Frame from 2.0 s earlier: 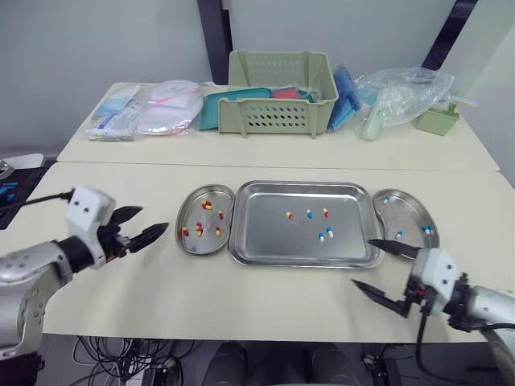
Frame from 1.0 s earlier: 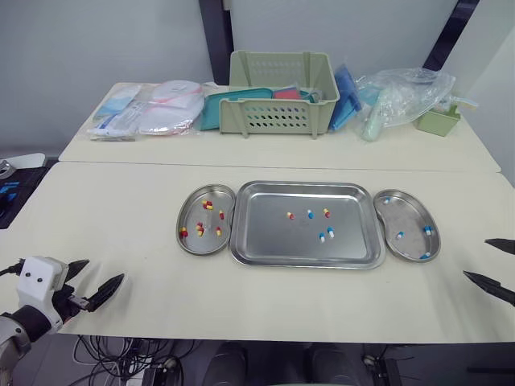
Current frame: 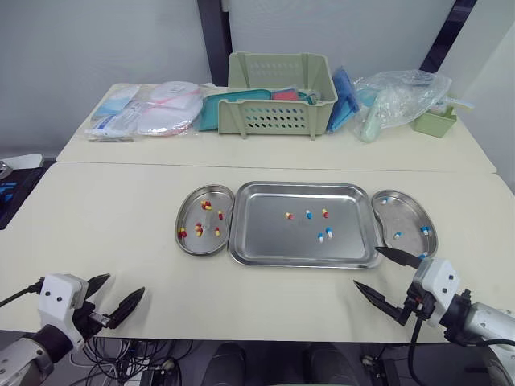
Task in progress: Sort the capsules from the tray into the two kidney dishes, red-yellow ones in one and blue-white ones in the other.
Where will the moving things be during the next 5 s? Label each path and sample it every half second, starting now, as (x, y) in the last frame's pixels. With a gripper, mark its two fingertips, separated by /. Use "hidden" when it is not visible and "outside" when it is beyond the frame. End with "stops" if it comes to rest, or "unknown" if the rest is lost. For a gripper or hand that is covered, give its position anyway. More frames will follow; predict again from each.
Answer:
red-yellow capsule: (290, 216) (290, 216) (290, 216) (290, 216) hidden hidden hidden hidden hidden hidden (200, 229)
left gripper: (110, 274)/(145, 287) (193, 236)/(213, 266) (256, 206)/(270, 230) (281, 202)/(295, 216) (287, 208)/(297, 216) (277, 210)/(282, 214) (242, 210)/(246, 213) (206, 214)/(211, 217) (162, 231)/(178, 238) (119, 247)/(145, 260) (107, 258)/(136, 277)
right gripper: (374, 248)/(353, 281) (364, 256)/(345, 290) (359, 262)/(339, 295) (357, 262)/(334, 294) (356, 261)/(332, 293) (349, 259)/(326, 291) (334, 252)/(316, 289) (330, 246)/(315, 286) (373, 243)/(355, 279) (415, 239)/(395, 271) (450, 243)/(428, 272)

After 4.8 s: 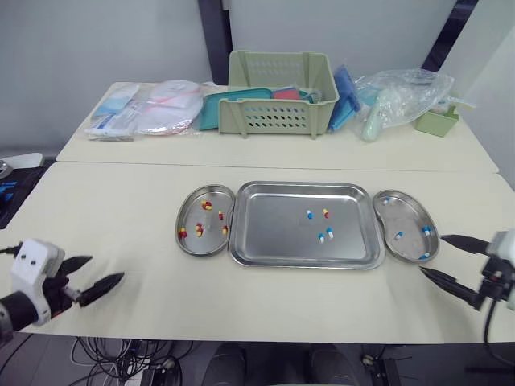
blue-white capsule: (321, 237) (321, 237) (321, 237) (321, 237) (321, 237) hidden hidden hidden hidden hidden (391, 228)
left gripper: (93, 257)/(125, 273) (128, 259)/(153, 283) (163, 260)/(182, 293) (213, 256)/(227, 297) (232, 255)/(246, 298) (237, 254)/(252, 297) (239, 251)/(255, 293) (240, 250)/(257, 290) (240, 249)/(257, 289) (248, 251)/(263, 296) (257, 251)/(269, 301)
right gripper: (440, 237)/(418, 266) (464, 253)/(442, 282) (487, 268)/(466, 298) (475, 274)/(453, 306) (395, 252)/(379, 275) (340, 234)/(329, 251) (325, 228)/(315, 244) (322, 232)/(317, 242) (321, 233)/(317, 239) (356, 230)/(353, 235) (395, 227)/(391, 232)

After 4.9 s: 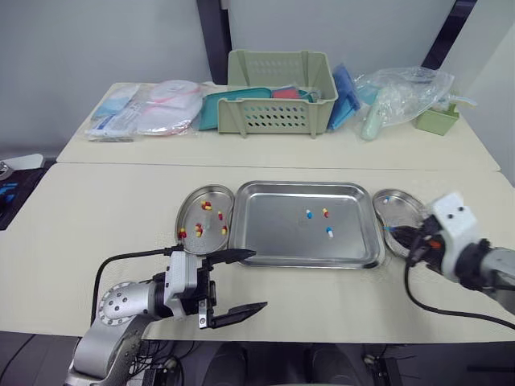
blue-white capsule: (389, 229) (397, 222) (402, 217) stops
left gripper: (257, 253)/(268, 302) (260, 246)/(274, 295) (220, 235)/(241, 273) (124, 244)/(155, 265) (73, 276)/(106, 293) (113, 271)/(142, 293) (216, 261)/(237, 295) (233, 257)/(254, 291) (237, 253)/(259, 288) (238, 249)/(261, 282) (240, 249)/(263, 282)
right gripper: (390, 227)/(389, 232) (413, 226)/(399, 232) (432, 226)/(408, 241) (463, 238)/(442, 267) (497, 260)/(483, 294) (497, 271)/(484, 306) (497, 278)/(484, 314) (454, 270)/(439, 306) (355, 240)/(336, 274) (324, 219)/(307, 235) (314, 212)/(304, 225)

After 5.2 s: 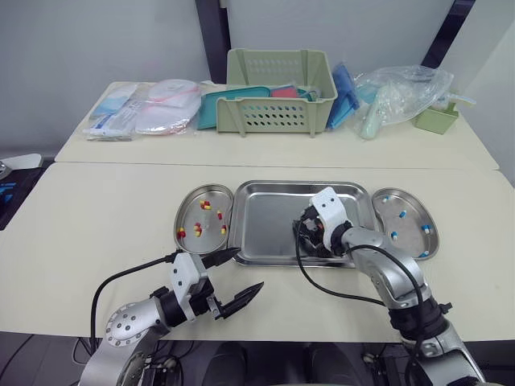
blue-white capsule: hidden hidden (318, 206) (392, 217) (410, 238) (412, 244) stops
left gripper: (241, 249)/(264, 282) (245, 247)/(267, 282) (249, 246)/(271, 282) (258, 245)/(276, 286) (260, 250)/(277, 292) (192, 236)/(217, 266) (114, 243)/(144, 261) (83, 269)/(112, 288) (134, 267)/(156, 298) (209, 262)/(228, 300) (241, 259)/(259, 300)
right gripper: (311, 209)/(303, 220) (314, 207)/(309, 215) (318, 204)/(316, 210) (393, 215)/(390, 219) (422, 222)/(407, 226) (444, 224)/(424, 243) (474, 236)/(455, 267) (497, 254)/(483, 287) (496, 259)/(482, 292) (463, 262)/(449, 298) (410, 255)/(394, 287)

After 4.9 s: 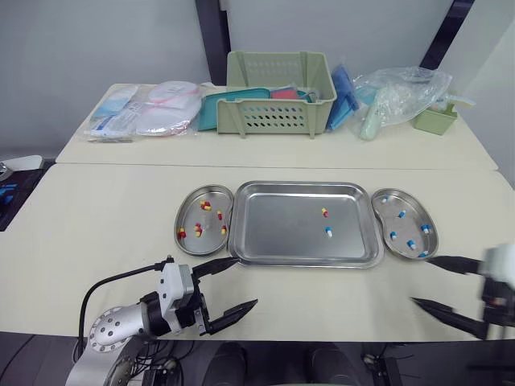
blue-white capsule: (330, 232) (330, 232) (330, 232) (358, 231) (386, 229) (406, 230) (399, 241) stops
left gripper: (240, 259)/(258, 300) (244, 260)/(262, 301) (246, 261)/(265, 301) (251, 258)/(268, 301) (257, 256)/(272, 301) (259, 253)/(274, 299) (252, 247)/(270, 291) (201, 251)/(224, 285) (139, 257)/(168, 280) (76, 263)/(112, 275) (148, 249)/(177, 269)
right gripper: (426, 260)/(410, 298) (344, 235)/(330, 247) (333, 227)/(324, 236) (360, 227)/(354, 235) (388, 228)/(383, 233) (413, 229)/(406, 232) (429, 230)/(406, 234) (434, 238)/(410, 251) (436, 247)/(415, 271) (438, 257)/(420, 291) (392, 250)/(371, 280)

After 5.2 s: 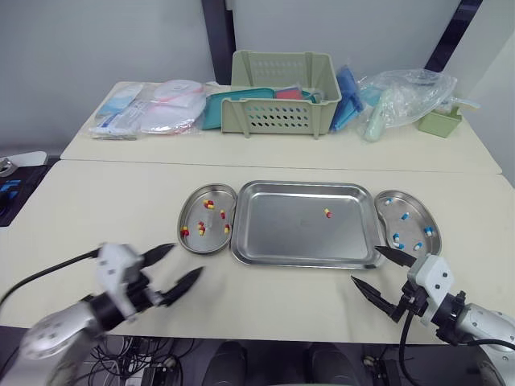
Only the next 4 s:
red-yellow capsule: (326, 212) (326, 212) (326, 212) (326, 212) hidden hidden hidden hidden (201, 225)
left gripper: (176, 244)/(204, 267) (236, 227)/(259, 251) (296, 209)/(314, 234) (324, 203)/(342, 226) (328, 208)/(334, 216) (329, 208)/(332, 213) (278, 189)/(282, 194) (213, 208)/(218, 212) (190, 196)/(212, 207)
right gripper: (374, 247)/(351, 276) (372, 249)/(347, 277) (369, 252)/(343, 277) (367, 251)/(339, 276) (366, 248)/(336, 273) (365, 246)/(336, 271) (351, 251)/(328, 285) (325, 251)/(313, 295) (321, 251)/(309, 294)

